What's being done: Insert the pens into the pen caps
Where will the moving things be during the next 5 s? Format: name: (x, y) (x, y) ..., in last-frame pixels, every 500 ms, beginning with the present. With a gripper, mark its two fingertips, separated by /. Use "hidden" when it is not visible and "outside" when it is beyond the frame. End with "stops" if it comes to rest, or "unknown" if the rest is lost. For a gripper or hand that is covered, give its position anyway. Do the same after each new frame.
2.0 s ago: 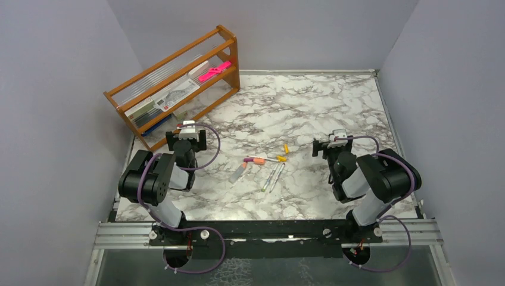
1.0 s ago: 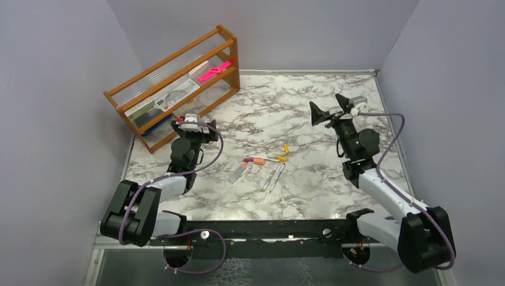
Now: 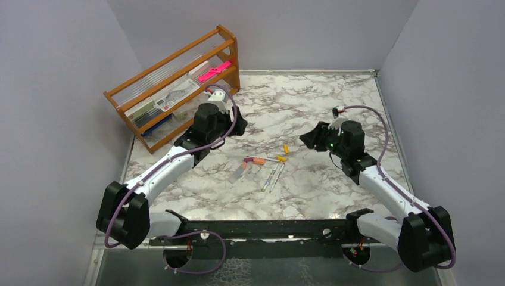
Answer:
robot's left gripper: (232, 121)/(247, 122) (231, 154)/(251, 161) (229, 145)/(248, 148) (248, 155)/(261, 160) (257, 170)/(269, 178) (263, 174)/(274, 182) (265, 178)/(269, 181) (270, 176)/(271, 177) (277, 165)/(277, 165) stops
robot's right gripper: (301, 136)/(307, 136) (277, 148)/(287, 146) (277, 161)/(286, 160) (284, 157)/(295, 157) (299, 147)/(311, 148) (300, 148)/(312, 149) (301, 151)/(313, 152) (296, 152)/(307, 153) (280, 152)/(289, 153) stops

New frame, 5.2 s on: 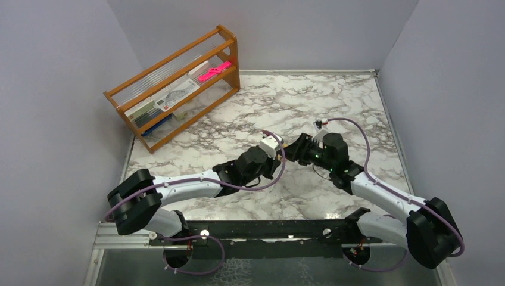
white pen: hidden (282, 154) (282, 154) (275, 154) (259, 151) (260, 151) (255, 147) (253, 148) stops
robot's left gripper: (279, 162)/(280, 162) (280, 160)/(282, 162) (281, 160)/(287, 164) (277, 162)/(278, 163) (264, 157)/(265, 157) (265, 153)/(266, 154) (261, 153)/(262, 153) (259, 153)/(260, 154) stops
robot's right gripper: (279, 151)/(285, 153) (280, 150)/(281, 151) (279, 150)/(280, 150) (280, 150)/(287, 149) (283, 149)/(293, 148) (282, 139)/(291, 139) (288, 144)/(289, 144) (289, 148)/(290, 148) (287, 153)/(288, 153) (281, 149)/(282, 149) (275, 142)/(276, 142)

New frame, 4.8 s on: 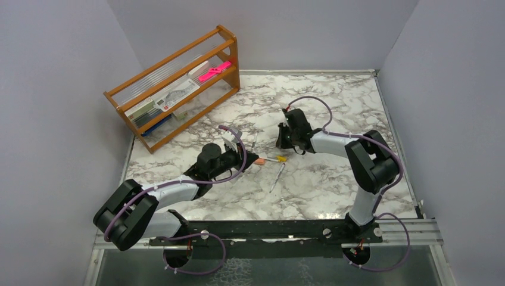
white pen: (252, 149) (252, 149) (252, 149) (252, 149) (255, 150) (264, 151) (272, 153) (272, 152) (272, 149) stops
yellow pen cap: hidden (283, 143) hidden hidden (278, 138) (274, 129) stops
robot's left gripper: (257, 155)/(258, 155) (256, 154)/(257, 155) (256, 154)/(257, 155) (256, 155)/(257, 156) (257, 156)/(257, 156) (273, 159)/(274, 159) (280, 162)/(281, 163) (280, 161)/(280, 161) stops
robot's right gripper: (276, 144)/(278, 144) (275, 137)/(281, 136) (276, 141)/(286, 139) (277, 142)/(285, 140) (280, 143)/(282, 143) (272, 128)/(273, 128) (274, 119)/(275, 119) (275, 119)/(276, 119) (275, 122)/(275, 121) stops

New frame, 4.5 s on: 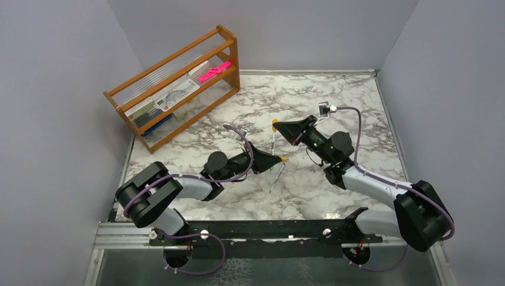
yellow pen cap: (275, 125) (275, 125) (275, 125) (275, 126) (275, 126) (274, 126) (274, 126) (275, 127) (278, 128) (280, 130) (284, 134)
robot's right gripper: (275, 123)/(275, 123) (275, 124)/(276, 124) (275, 125)/(276, 124) (276, 123)/(276, 123) (276, 123)/(276, 123) (275, 124)/(276, 123) (274, 124)/(275, 124) (275, 125)/(275, 125) (276, 128)/(277, 127) (280, 129)/(281, 128) (279, 137)/(285, 131)

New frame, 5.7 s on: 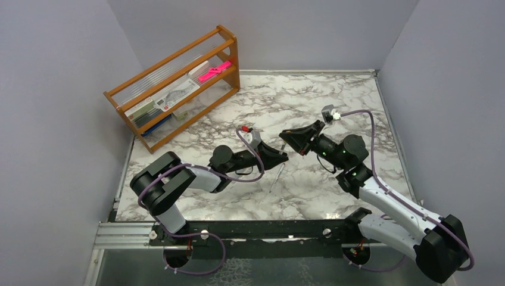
white pen: (282, 148) (289, 145) (288, 146) (279, 131) (271, 116) hidden hidden (249, 131) stops
yellow pen cap: (287, 133) (295, 129) (295, 131) (285, 117) (275, 103) hidden hidden (250, 119) stops
robot's left gripper: (288, 156)/(289, 157) (294, 150)/(294, 151) (296, 152)/(296, 154) (292, 147)/(292, 148) (264, 119)/(265, 120) (250, 134)/(251, 134) (245, 132)/(255, 134) (270, 161)/(270, 161) (244, 162)/(253, 162) (232, 157)/(242, 156) (229, 161)/(239, 160)
robot's right gripper: (280, 133)/(282, 132) (287, 130)/(288, 129) (288, 129)/(289, 128) (291, 133)/(298, 128) (296, 143)/(305, 140) (291, 148)/(300, 145) (283, 159)/(295, 157) (283, 159)/(284, 158) (271, 160)/(278, 155) (268, 161)/(274, 157) (268, 159)/(270, 158)

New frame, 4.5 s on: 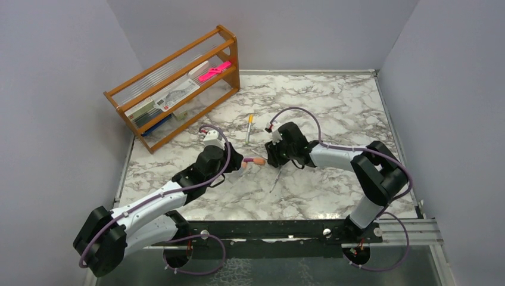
white pen with dark tip: (265, 157) (267, 155) (264, 146) (258, 144) (259, 143) (261, 141) (262, 142) (262, 139) (260, 136) (257, 135) (253, 145)
robot's left gripper: (232, 157)/(242, 156) (229, 161)/(239, 160) (244, 151)/(256, 152) (255, 141)/(262, 143) (263, 139)/(263, 139) (267, 134)/(268, 135) (267, 132)/(268, 132) (267, 132)/(270, 134) (267, 133)/(268, 134) (262, 129)/(263, 130) (258, 140)/(259, 140)
robot's right gripper: (268, 162)/(274, 157) (268, 159)/(270, 158) (267, 152)/(269, 151) (260, 151)/(261, 150) (259, 155)/(261, 151) (260, 153)/(263, 149) (261, 156)/(262, 154) (260, 155)/(261, 153) (257, 155)/(258, 153) (268, 151)/(272, 149) (273, 155)/(281, 151)

